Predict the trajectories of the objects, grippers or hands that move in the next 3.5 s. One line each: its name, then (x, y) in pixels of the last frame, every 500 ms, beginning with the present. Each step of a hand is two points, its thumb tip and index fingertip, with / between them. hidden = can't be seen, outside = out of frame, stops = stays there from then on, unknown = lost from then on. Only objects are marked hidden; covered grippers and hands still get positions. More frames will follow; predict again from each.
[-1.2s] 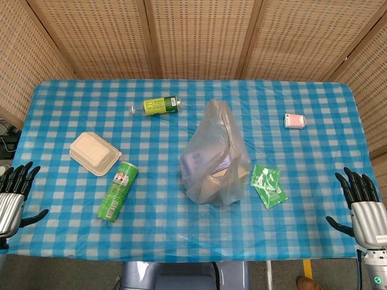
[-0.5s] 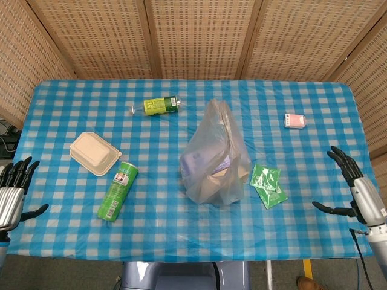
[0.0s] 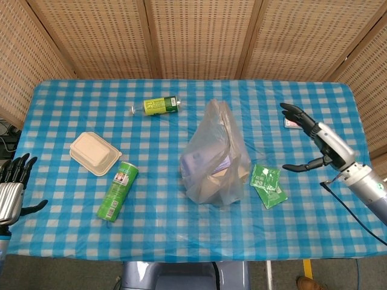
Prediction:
translucent plastic bag with items: (215, 161) (215, 161) (215, 161) (214, 161) (214, 162) (214, 162) (215, 161) (220, 152)
left robot hand: (48, 201)/(36, 158) (44, 198)/(32, 155) (42, 197)/(29, 154) (40, 195)/(26, 152) stops
right robot hand: (282, 167)/(281, 109) (257, 170)/(245, 123) (234, 168)/(219, 127) (211, 166)/(193, 131) (203, 166)/(185, 137) (202, 155)/(193, 136) (205, 135)/(212, 132) (212, 108)/(223, 113)

